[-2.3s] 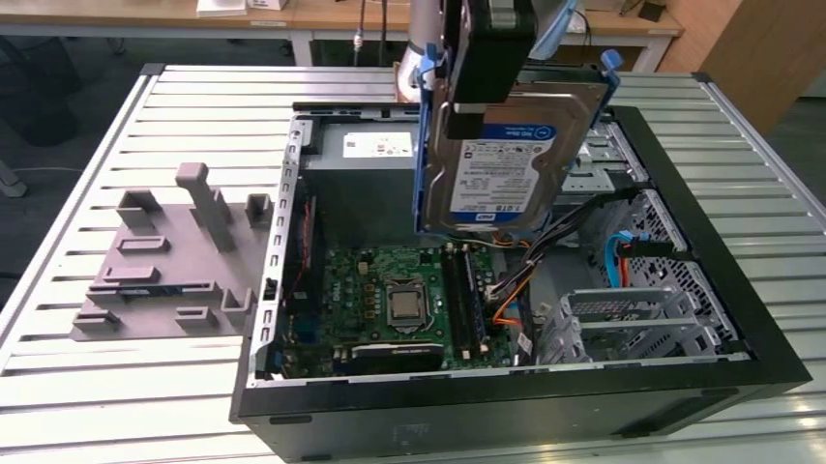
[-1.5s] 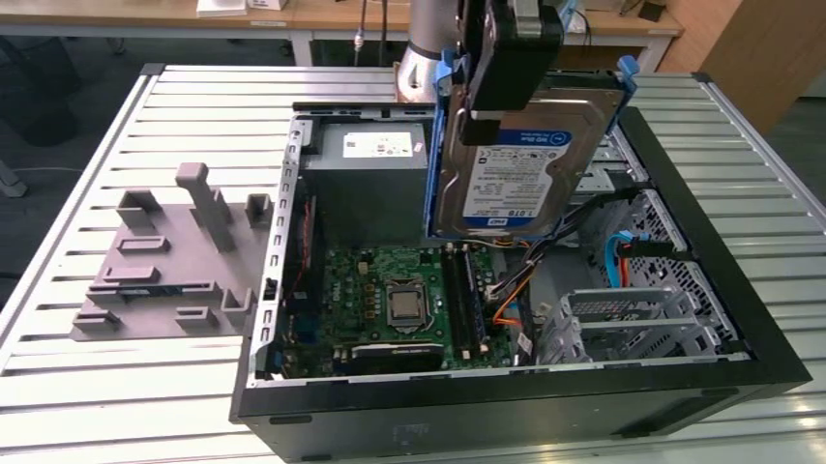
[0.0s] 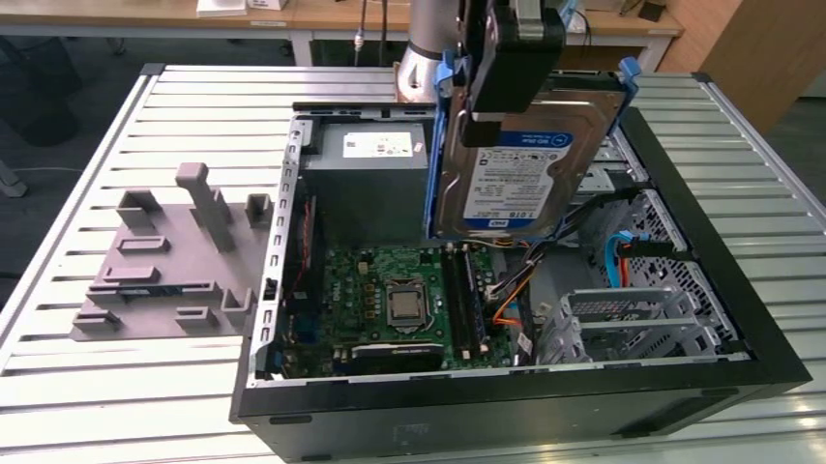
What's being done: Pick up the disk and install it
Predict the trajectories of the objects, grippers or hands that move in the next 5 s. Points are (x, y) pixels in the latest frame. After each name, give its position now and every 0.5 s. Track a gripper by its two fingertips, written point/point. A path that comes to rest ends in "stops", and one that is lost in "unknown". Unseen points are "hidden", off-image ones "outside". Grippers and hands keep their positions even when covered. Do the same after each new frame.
hard disk in blue caddy: (516, 155) (520, 164) (526, 172) (535, 178) (538, 180) (539, 180) (541, 180) (543, 187) (549, 201) (562, 208) (576, 214)
black two-finger gripper: (480, 143)/(479, 131) (482, 154)/(481, 142) (488, 164)/(486, 151) (498, 171)/(495, 158) (501, 173)/(498, 160) (502, 173)/(499, 160) (503, 174)/(501, 161) (505, 180)/(502, 168) (508, 197)/(506, 183) (523, 204)/(520, 190) (539, 210)/(536, 196)

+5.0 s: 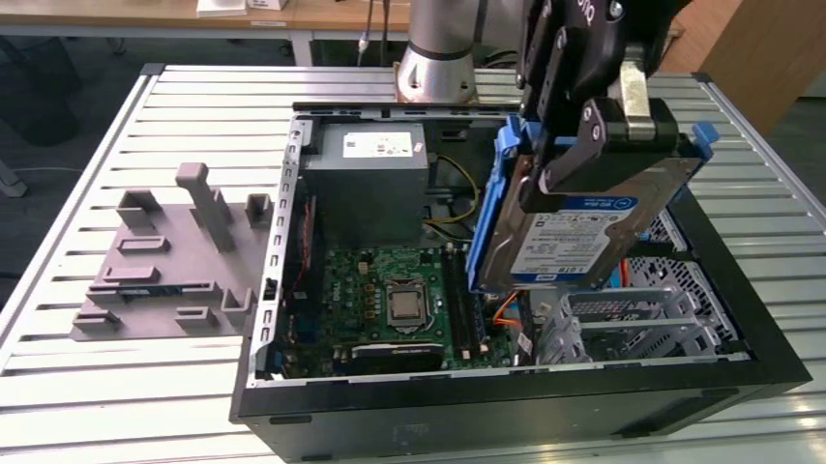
hard disk in blue caddy: (576, 214) (583, 219) (589, 227) (596, 236) (608, 240) (617, 243) (623, 244) (630, 245) (643, 245) (659, 245) (664, 246)
black two-finger gripper: (539, 210)/(536, 196) (550, 217)/(546, 202) (558, 225)/(553, 210) (566, 234)/(561, 219) (582, 238)/(577, 223) (593, 240)/(588, 225) (600, 241)/(594, 226) (608, 242)/(601, 227) (622, 242)/(615, 227) (641, 242)/(634, 227) (646, 244)/(639, 228)

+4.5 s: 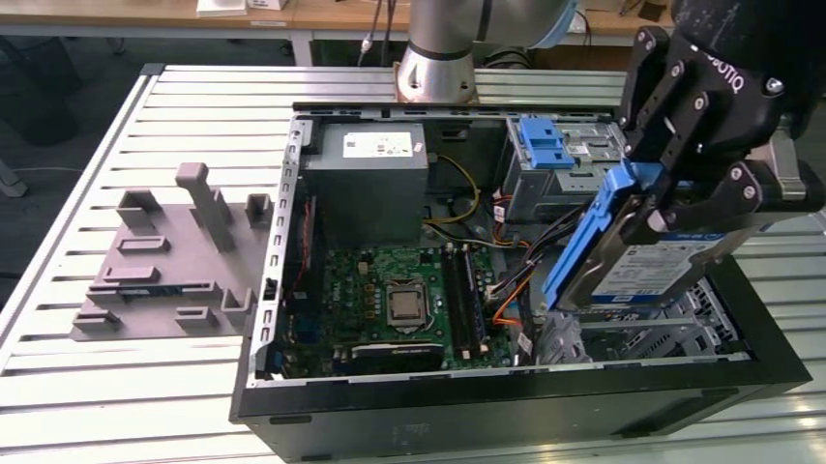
hard disk in blue caddy: (659, 245) (664, 246) (669, 247) (674, 250) (682, 252) (686, 253) stops
black two-finger gripper: (641, 242)/(634, 227) (646, 244)/(639, 228) (651, 246)/(644, 230) (657, 247)/(649, 232) (667, 249)/(659, 234) (672, 251)/(664, 235) stops

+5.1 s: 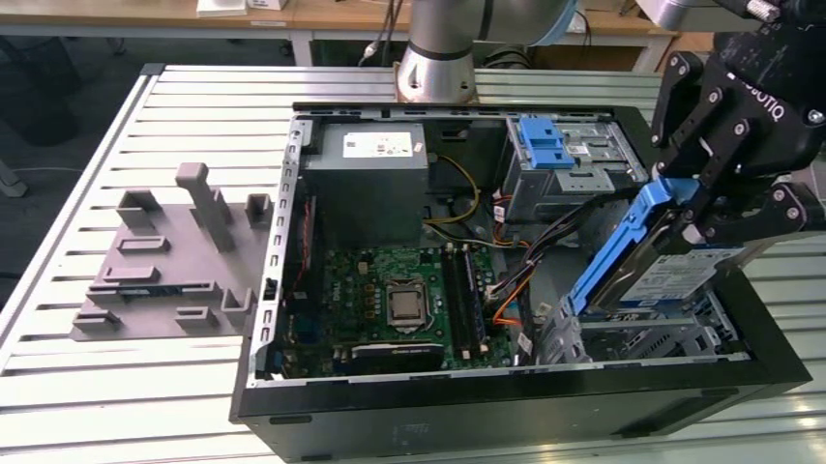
hard disk in blue caddy: (685, 258) (684, 261) (682, 263) (679, 265) (675, 268) (672, 271) (670, 273) (667, 275) (663, 277) (659, 281) (655, 284)
black two-finger gripper: (672, 254)/(665, 238) (671, 256)/(663, 240) (671, 258)/(663, 243) (670, 261)/(662, 246) (667, 264)/(659, 249) (665, 267)/(657, 251) (662, 269)/(654, 253) (659, 271)/(652, 255) (657, 273)/(649, 258) (653, 277)/(646, 262) (650, 281)/(643, 266)

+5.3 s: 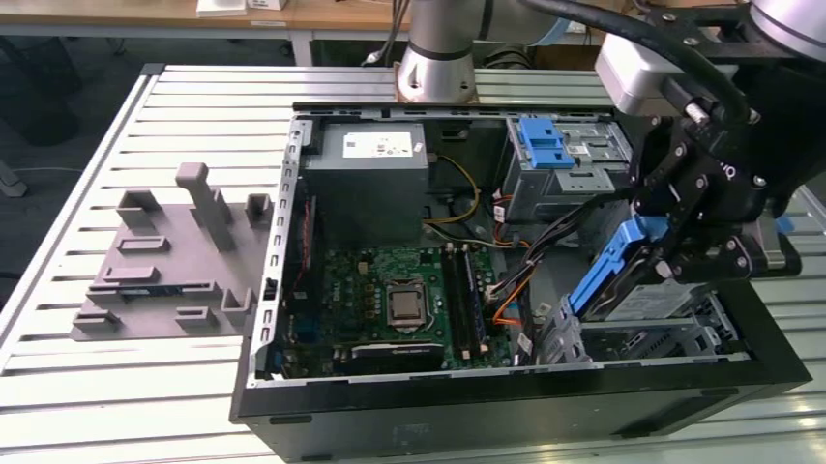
hard disk in blue caddy: (653, 286) (649, 290) (644, 293) (640, 296) (637, 299) (632, 306) (625, 314) (619, 323) (612, 332) stops
black two-finger gripper: (648, 284)/(641, 268) (644, 287)/(637, 272) (640, 291)/(634, 276) (636, 294)/(630, 280) (634, 299)/(627, 284) (632, 301)/(625, 286) (632, 303)/(624, 285) (632, 305)/(623, 284) (632, 306)/(622, 284) (636, 308)/(619, 279) (640, 309)/(616, 275)

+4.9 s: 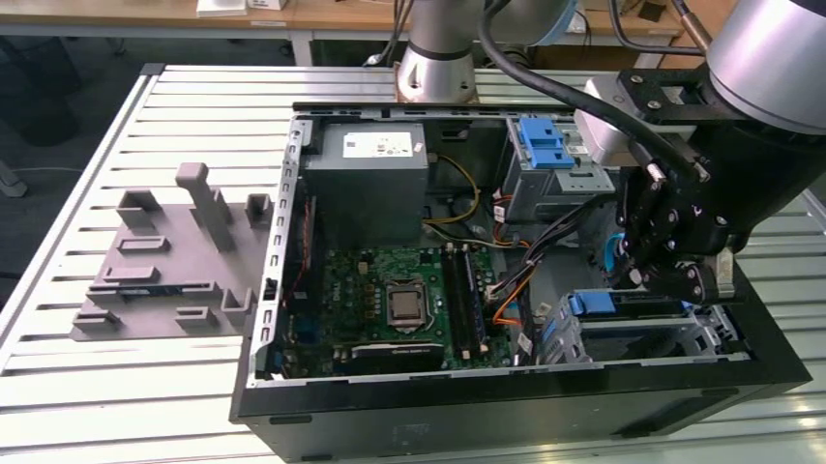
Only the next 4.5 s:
black two-finger gripper: (640, 309)/(616, 275) (640, 309)/(616, 275) (640, 309)/(616, 275) (640, 309)/(616, 275) (646, 309)/(620, 275) (657, 308)/(629, 275) (671, 307)/(643, 275) (683, 305)/(654, 274) (694, 303)/(664, 272) (696, 296)/(666, 267)

